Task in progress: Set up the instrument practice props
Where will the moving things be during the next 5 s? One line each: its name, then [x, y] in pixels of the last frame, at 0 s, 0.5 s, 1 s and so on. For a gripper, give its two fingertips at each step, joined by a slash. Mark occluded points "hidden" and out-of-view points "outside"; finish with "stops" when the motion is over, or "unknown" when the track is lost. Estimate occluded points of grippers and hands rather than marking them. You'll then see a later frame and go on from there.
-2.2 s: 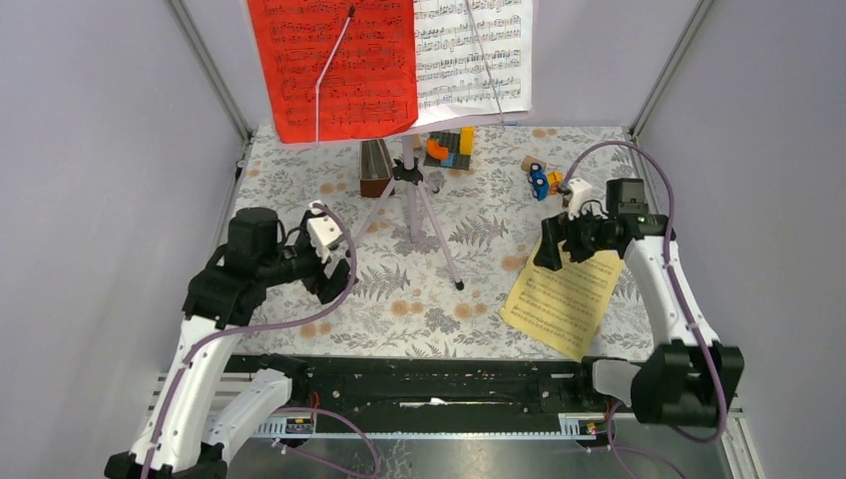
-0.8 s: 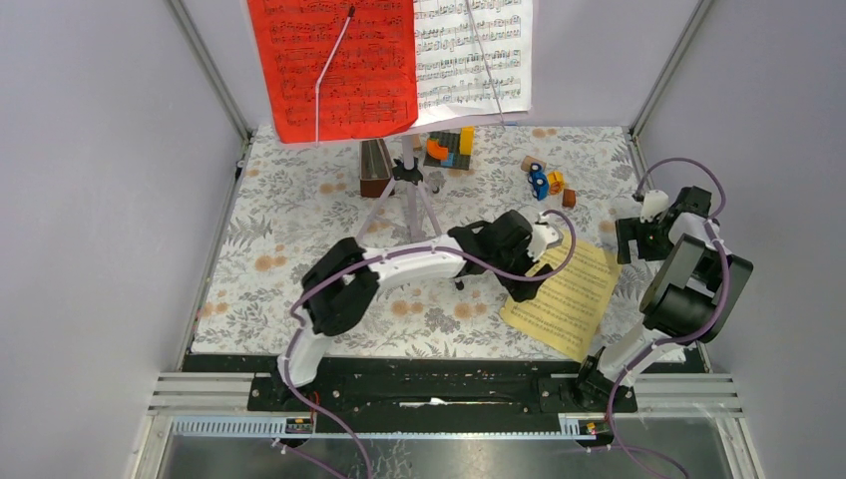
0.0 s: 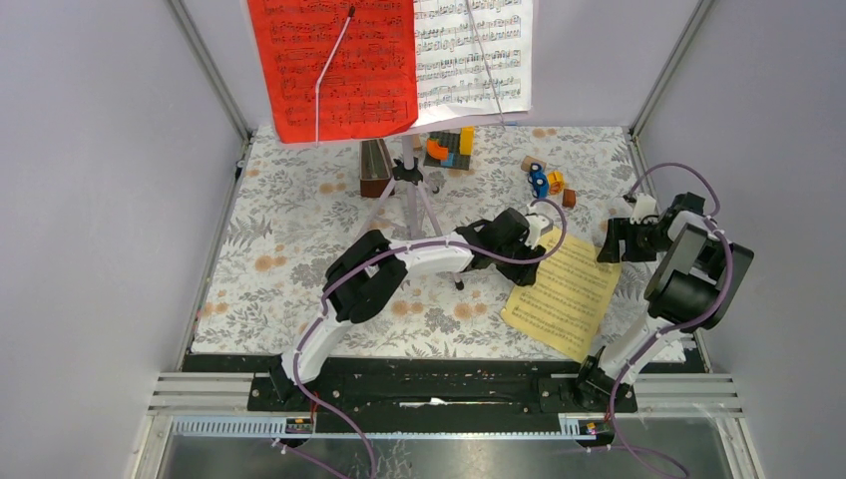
yellow sheet music page: [562, 294] [562, 295] [568, 274] [548, 271] [524, 275] [510, 275] [501, 257] [496, 244] [491, 236] [475, 203] [444, 145]
robot's left gripper: [522, 273]/[534, 283] [525, 275]/[534, 282] [504, 262]/[519, 280] [500, 220]/[513, 255] [490, 220]/[497, 259] [483, 256]/[483, 261] [472, 255]/[472, 255] [454, 243]/[454, 243] [447, 234]/[447, 234] [437, 197]/[442, 211] [380, 114]/[412, 158]
robot's right gripper: [598, 259]/[620, 258] [592, 264]/[597, 264] [597, 239]/[597, 239] [556, 237]/[556, 237] [527, 250]/[527, 250] [518, 254]/[518, 254] [511, 251]/[513, 231] [504, 245]/[509, 212] [499, 236]/[499, 223] [489, 209]/[489, 209] [471, 146]/[471, 146]

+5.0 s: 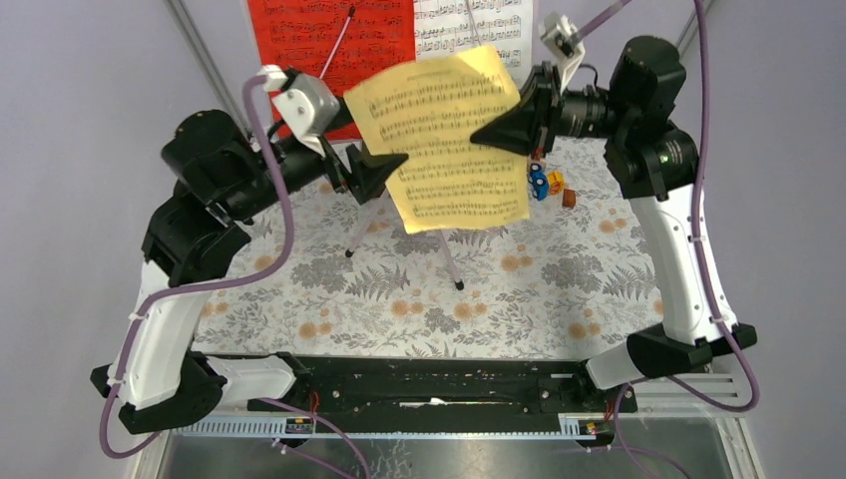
yellow sheet music page: [442, 140] [428, 91] [420, 59] [422, 54] [424, 50] [425, 48] [425, 49] stops
robot's left gripper: [373, 107]/[408, 152] [287, 69]/[338, 95] [275, 65]/[322, 90] [283, 61]/[328, 86] [300, 53]/[332, 70] [315, 41]/[336, 50] [319, 35]/[338, 43] [327, 38]/[341, 45] [333, 48]/[339, 51] [336, 49]/[337, 50] [340, 51]/[340, 51]
robot's right gripper: [470, 137]/[470, 137] [450, 38]/[450, 38] [458, 2]/[458, 2] outside outside outside stops

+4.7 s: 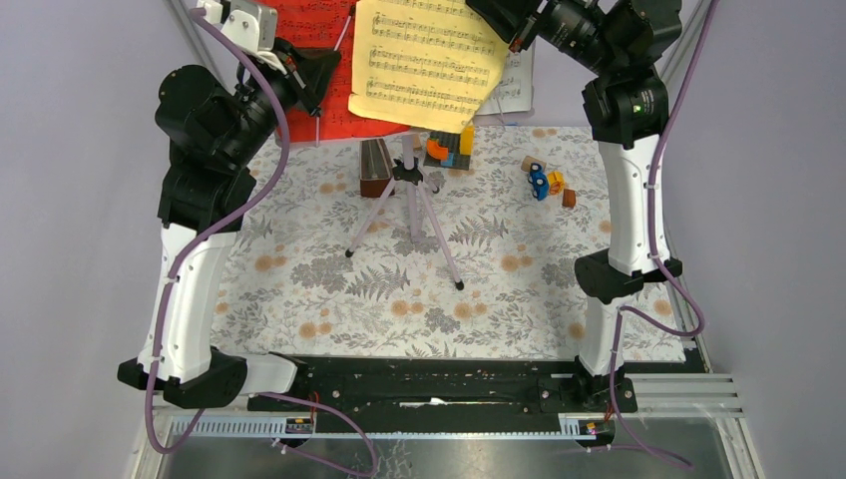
yellow sheet music page: [428, 49] [434, 45] [436, 42] [428, 48] [414, 50] [401, 49] [400, 51] [403, 52] [402, 52] [381, 59] [361, 61]
robot's right gripper: outside outside outside outside [444, 3]/[444, 3] [419, 8]/[419, 8] [426, 3]/[426, 3] [431, 1]/[431, 1] [433, 2]/[433, 2] [413, 7]/[413, 7] [386, 16]/[386, 16]

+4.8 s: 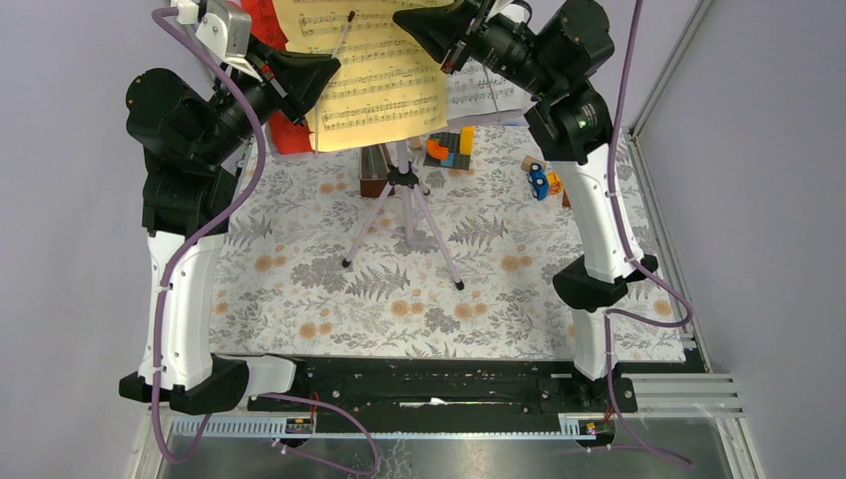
yellow sheet music page: [366, 64] [350, 57] [346, 58] [344, 59] [344, 61] [345, 65] [345, 67] [345, 71] [344, 73] [345, 68] [345, 66]
robot's left gripper: [338, 58]/[338, 58] [337, 57]/[337, 58] [336, 57]/[337, 58] [337, 58]/[338, 59] [338, 61]/[338, 61] [336, 62]/[337, 62] [335, 60]/[336, 61] [330, 56]/[335, 60] [327, 54]/[336, 60] [323, 49]/[338, 60] [318, 44]/[339, 61]
robot's right gripper: [393, 14]/[393, 14] [380, 15]/[380, 15] [370, 22]/[370, 22] [373, 14]/[373, 14] [373, 6]/[373, 5] [370, 7]/[371, 5] [364, 19]/outside [363, 24]/outside [360, 30]/outside [362, 27]/outside [367, 22]/outside

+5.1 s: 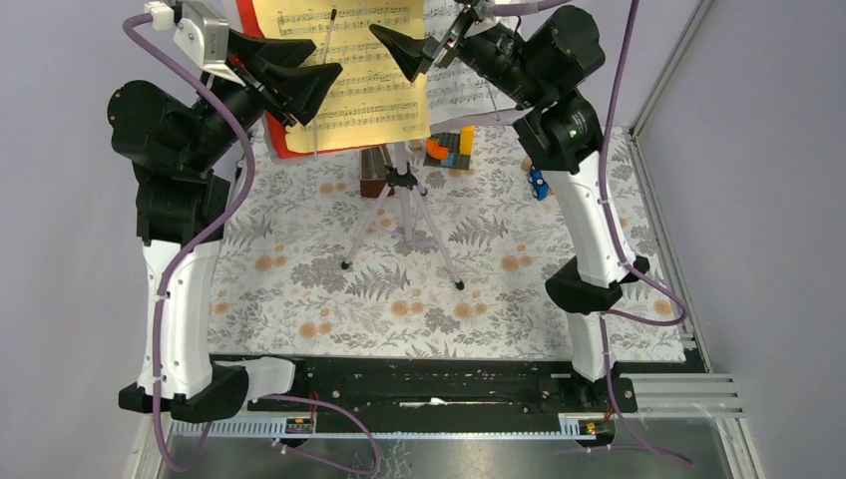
robot's left gripper: [314, 41]/[339, 61] [296, 37]/[333, 67] [257, 69]/[310, 108] [241, 124]/[296, 143] [216, 158]/[272, 161] [204, 182]/[257, 173] [229, 203]/[276, 193] [260, 218]/[302, 214] [276, 215]/[316, 218] stops
robot's right gripper: [370, 24]/outside [400, 27]/outside [438, 80]/[478, 25] [474, 140]/[513, 98] [500, 183]/[539, 153] [507, 209]/[544, 189] [507, 220]/[541, 206] stops

